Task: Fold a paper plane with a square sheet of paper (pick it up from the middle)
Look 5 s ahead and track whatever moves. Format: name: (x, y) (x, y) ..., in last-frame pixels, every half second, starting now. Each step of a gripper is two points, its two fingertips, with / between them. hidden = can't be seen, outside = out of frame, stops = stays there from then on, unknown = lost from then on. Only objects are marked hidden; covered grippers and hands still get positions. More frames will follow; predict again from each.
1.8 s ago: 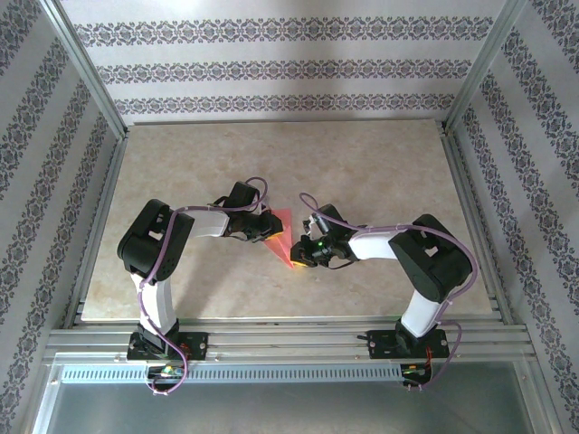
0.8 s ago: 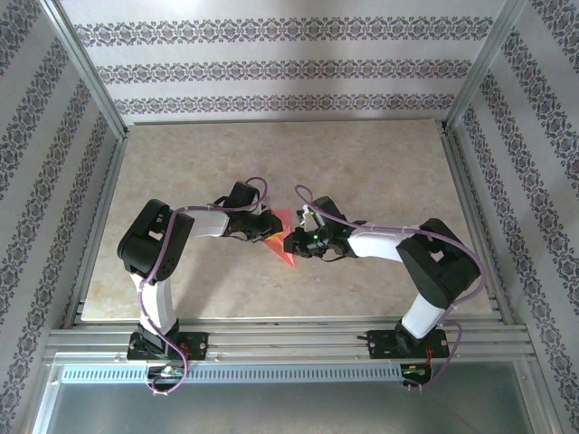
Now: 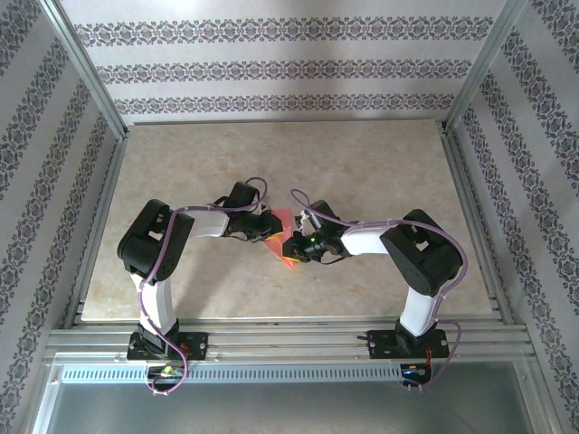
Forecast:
robot's right gripper: (282, 256)/(285, 257) (285, 263)/(288, 264) (290, 256)/(294, 257) (281, 250)/(283, 251) (286, 262)/(288, 262) (293, 262)/(295, 262) (285, 251)/(287, 251) stops

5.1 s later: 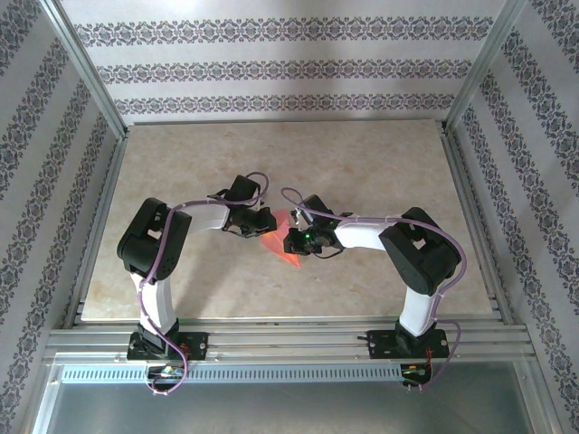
pink folded paper: (279, 235) (279, 235) (279, 235) (279, 235) (279, 235) (279, 235) (280, 235) (280, 234) (277, 231) (274, 227) (261, 221)
robot's left gripper: (272, 230)/(275, 229) (260, 218)/(263, 217) (262, 214)/(265, 213) (279, 232)/(282, 231) (279, 232)/(282, 231) (261, 212)/(264, 210) (241, 190)/(250, 186) (251, 232)/(262, 225) (275, 233)/(281, 228) (285, 228)/(285, 227) (268, 211)/(268, 210)
robot's right gripper: (286, 250)/(288, 251) (286, 250)/(288, 250) (287, 250)/(289, 250) (287, 250)/(289, 250) (287, 250)/(289, 251) (286, 250)/(288, 250) (275, 229)/(282, 230) (294, 222)/(309, 223) (305, 214)/(323, 217) (306, 213)/(325, 217) (319, 201)/(344, 207)

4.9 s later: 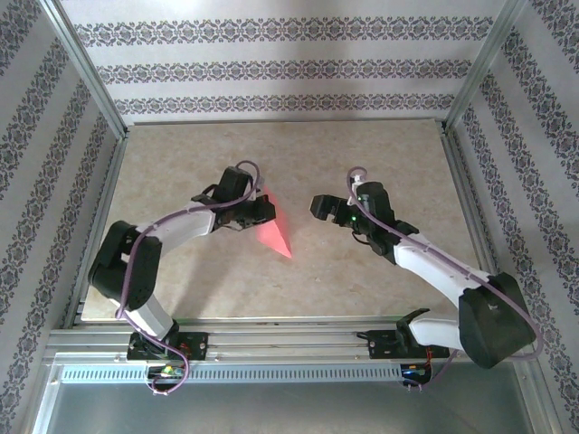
pink folded paper: (271, 223) (222, 213) (200, 210) (219, 219) (238, 227) (241, 228) (240, 226) (238, 225) (238, 224) (267, 223) (266, 223)
robot's left gripper: (275, 216)/(276, 216) (225, 198)/(226, 198) (215, 208)/(215, 208) (238, 222)/(241, 225) (262, 229)/(276, 234) (236, 231)/(255, 232) (214, 238)/(230, 236) (211, 236)/(220, 234) (215, 238)/(222, 236) (251, 239)/(256, 239) (250, 240)/(252, 240)
robot's right gripper: (314, 202)/(339, 208) (330, 197)/(354, 205) (339, 197)/(362, 208) (342, 198)/(364, 210) (343, 199)/(365, 212) (316, 208)/(338, 218) (285, 214)/(306, 222) (268, 219)/(288, 228) (264, 221)/(283, 231) (282, 224)/(296, 234) (279, 224)/(290, 232)

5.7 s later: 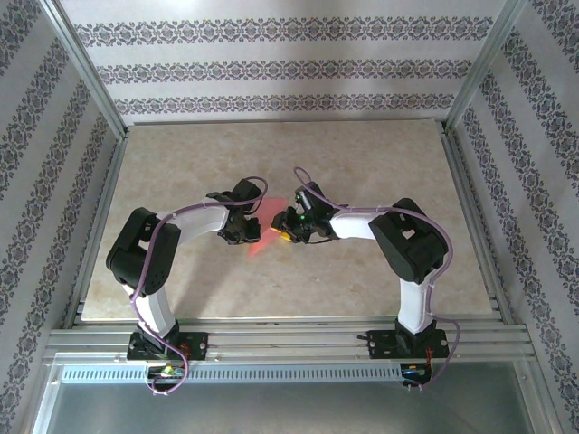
pink folded paper: (265, 222) (266, 223) (280, 223) (305, 219) (305, 219) (303, 220) (303, 221) (303, 224) (300, 225) stops
robot's left gripper: (249, 241)/(254, 240) (249, 241)/(254, 240) (243, 226)/(256, 225) (271, 224)/(292, 235) (285, 230)/(300, 250) (293, 235)/(300, 250) (296, 235)/(299, 243) (297, 237)/(299, 240) (292, 240)/(293, 243) (289, 241)/(291, 243) (285, 240)/(289, 241)
robot's right gripper: (273, 228)/(280, 234) (273, 227)/(275, 229) (290, 228)/(291, 228) (316, 225)/(316, 225) (310, 224)/(310, 224) (308, 225)/(308, 225) (307, 228)/(308, 230) (306, 226)/(308, 233) (316, 215)/(320, 224) (323, 215)/(329, 224) (308, 218)/(314, 224)

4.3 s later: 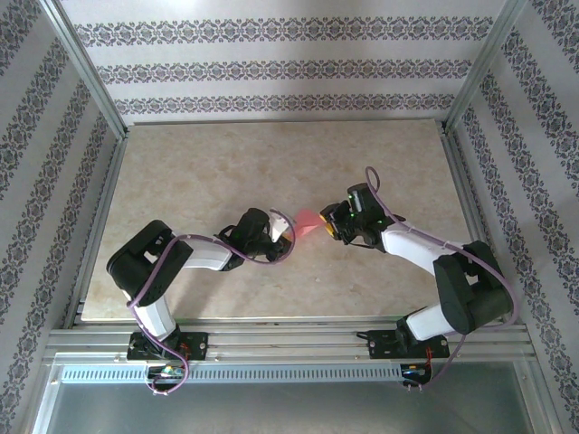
pink folded paper: (300, 226) (297, 225) (291, 225) (288, 226) (290, 229) (286, 233) (280, 236) (279, 236) (279, 236) (281, 237) (284, 239)
robot's left gripper: (290, 242)/(291, 243) (287, 240)/(290, 242) (283, 240)/(285, 241) (283, 241)/(285, 241) (283, 242)/(285, 243) (274, 248)/(275, 249) (268, 249)/(269, 250) stops
robot's right gripper: (323, 216)/(327, 225) (315, 216)/(321, 222) (303, 221)/(308, 226) (298, 222)/(304, 227) (299, 203)/(316, 199) (290, 224)/(298, 210) (279, 235)/(283, 225) (277, 235)/(279, 227) (277, 234)/(277, 231) (278, 235)/(278, 234) (277, 230)/(277, 229)

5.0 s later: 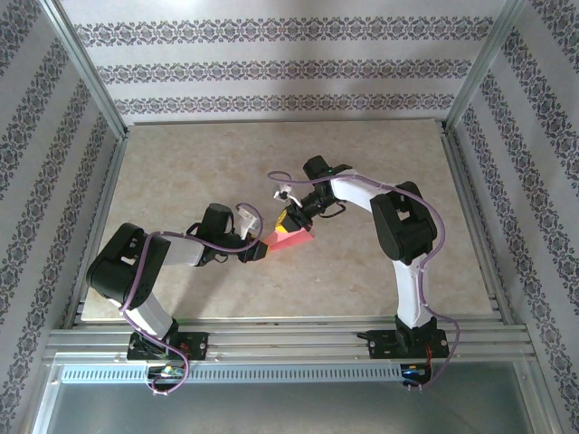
pink folded paper: (284, 239) (284, 239) (283, 238) (278, 235) (274, 232) (272, 229) (270, 226) stops
robot's right gripper: (278, 230)/(278, 230) (278, 232)/(278, 232) (279, 233)/(279, 233) (280, 232)/(280, 227) (295, 201)/(301, 198) (292, 217)/(298, 219) (280, 222)/(286, 225) (274, 224)/(280, 228) (266, 226)/(270, 229) stops

